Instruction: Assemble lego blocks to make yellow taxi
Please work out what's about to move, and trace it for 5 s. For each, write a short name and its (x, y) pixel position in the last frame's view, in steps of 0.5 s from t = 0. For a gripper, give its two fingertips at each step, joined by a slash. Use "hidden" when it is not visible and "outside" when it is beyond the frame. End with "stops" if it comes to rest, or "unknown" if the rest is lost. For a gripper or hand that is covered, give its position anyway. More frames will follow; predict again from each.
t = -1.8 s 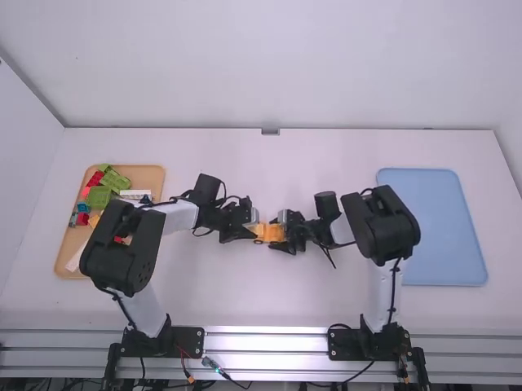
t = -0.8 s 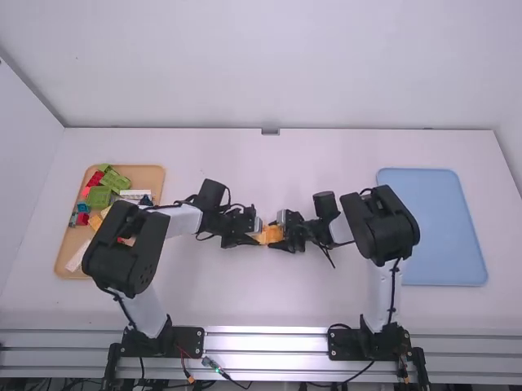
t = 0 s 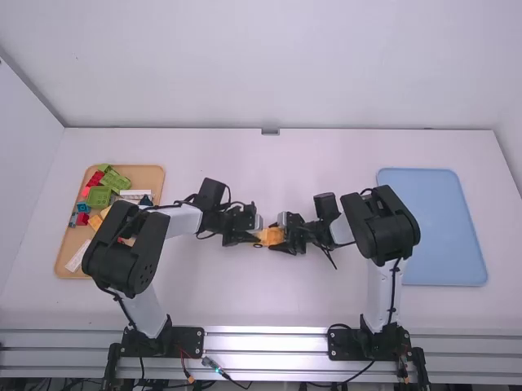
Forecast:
robot's left gripper: (259, 231)/(259, 239) (258, 231)/(258, 239) (257, 231)/(257, 238) (257, 232)/(257, 240) (258, 232)/(257, 240) (258, 222)/(257, 247) (251, 223)/(251, 229) (259, 229)/(259, 229) (261, 234)/(261, 234) (264, 238)/(264, 238) (267, 236)/(267, 236)

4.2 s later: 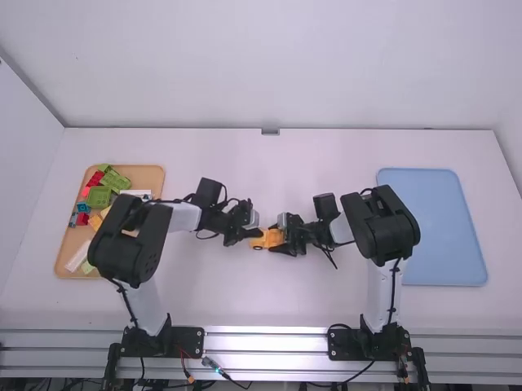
robot's left gripper: (262, 235)/(262, 235) (267, 237)/(267, 237) (267, 236)/(267, 236) (261, 231)/(261, 231) (258, 227)/(258, 227) (263, 235)/(263, 235) (262, 234)/(262, 234) (261, 234)/(261, 234) (253, 188)/(257, 202) (228, 168)/(246, 191) (217, 168)/(240, 187)
robot's right gripper: (269, 248)/(269, 230) (272, 247)/(272, 229) (271, 247)/(271, 229) (270, 248)/(269, 231) (270, 248)/(269, 231) (269, 248)/(269, 230) (269, 247)/(269, 230) (269, 247)/(269, 230) (269, 248)/(270, 229) (270, 251)/(273, 223) (285, 246)/(293, 218)

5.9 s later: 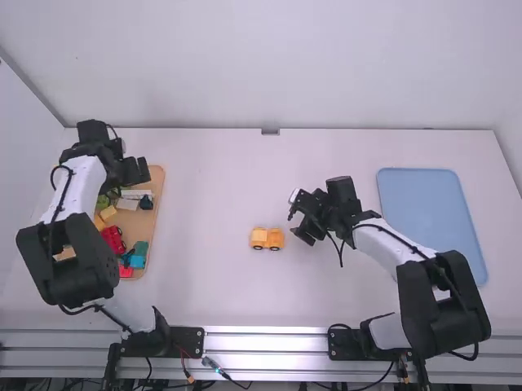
robot's left gripper: (115, 185)/(148, 176) (86, 217)/(116, 198) (87, 204)/(121, 199) (100, 208)/(131, 215) (99, 212)/(127, 219) (101, 211)/(127, 217) (104, 207)/(123, 217) (107, 207)/(119, 217) (105, 209)/(116, 218) (110, 213)/(116, 217) (109, 211)/(112, 214)
robot's right gripper: (292, 229)/(306, 200) (292, 229)/(306, 200) (292, 226)/(307, 198) (299, 221)/(315, 193) (300, 220)/(317, 193) (300, 220)/(317, 194) (299, 218)/(317, 191) (299, 217)/(318, 192) (299, 217)/(318, 192) (295, 218)/(313, 192) (293, 220)/(309, 192)

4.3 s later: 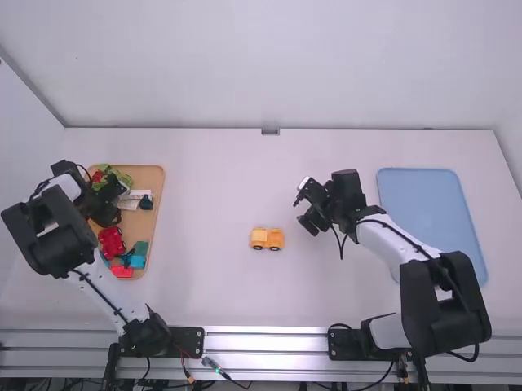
yellow lego brick: hidden hidden (110, 204) (140, 189) (202, 182) hidden hidden hidden hidden hidden hidden
robot's left gripper: (108, 211)/(119, 220) (110, 212)/(112, 214) (111, 207)/(115, 209) (134, 191)/(138, 194) (200, 170)/(202, 175) (267, 193)/(268, 199) (293, 213)/(293, 219) (306, 239)/(306, 245) (307, 231)/(307, 237) (304, 230)/(305, 242) (304, 217)/(304, 247)
robot's right gripper: (298, 218)/(316, 192) (294, 217)/(312, 191) (295, 240)/(301, 207) (304, 245)/(305, 210) (315, 248)/(319, 214) (330, 250)/(338, 217) (350, 250)/(365, 220) (357, 248)/(374, 220) (352, 248)/(369, 220) stops

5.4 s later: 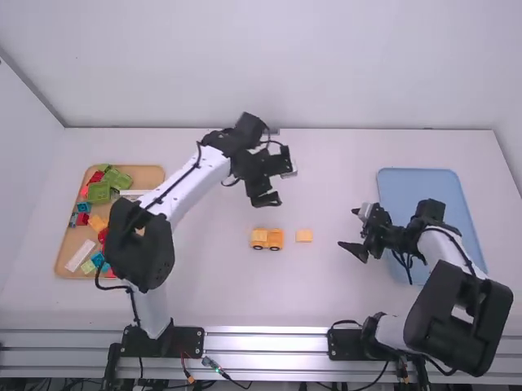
robot's left gripper: (272, 173)/(278, 203) (235, 174)/(246, 200) (214, 174)/(230, 196) (200, 171)/(218, 190) (202, 172)/(219, 191) (202, 174)/(219, 192) (202, 174)/(219, 192) (202, 174)/(220, 192) (202, 173)/(220, 191) (202, 169)/(220, 187) (202, 169)/(220, 187)
robot's right gripper: (338, 242)/(351, 212) (306, 236)/(317, 206) (300, 235)/(310, 206) (301, 243)/(304, 213) (306, 248)/(307, 219) (302, 248)/(303, 218) (301, 255)/(302, 226) (304, 243)/(305, 231) (301, 234)/(304, 230) (301, 228)/(307, 229) (301, 227)/(305, 233)

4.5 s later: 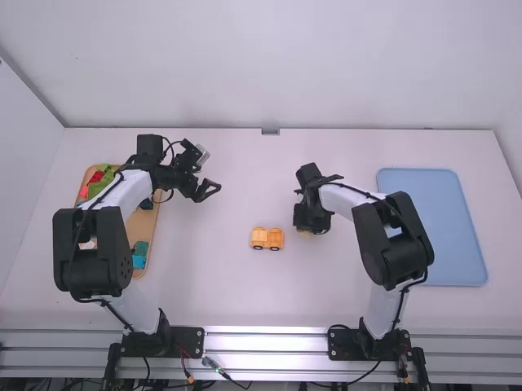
robot's left gripper: (202, 169)/(220, 187) (202, 169)/(220, 187) (202, 169)/(220, 187) (202, 169)/(220, 187) (202, 169)/(220, 187) (202, 169)/(220, 187) (202, 169)/(220, 187) (202, 169)/(220, 188) (202, 169)/(220, 188) (214, 184)/(225, 206) (237, 199)/(241, 229)
robot's right gripper: (301, 228)/(307, 229) (301, 227)/(305, 233) (310, 233)/(312, 240) (304, 230)/(306, 237) (299, 226)/(301, 236) (297, 219)/(305, 248) (300, 196)/(320, 222) (301, 184)/(331, 184) (298, 199)/(314, 178) (302, 222)/(301, 193) (302, 225)/(304, 195)

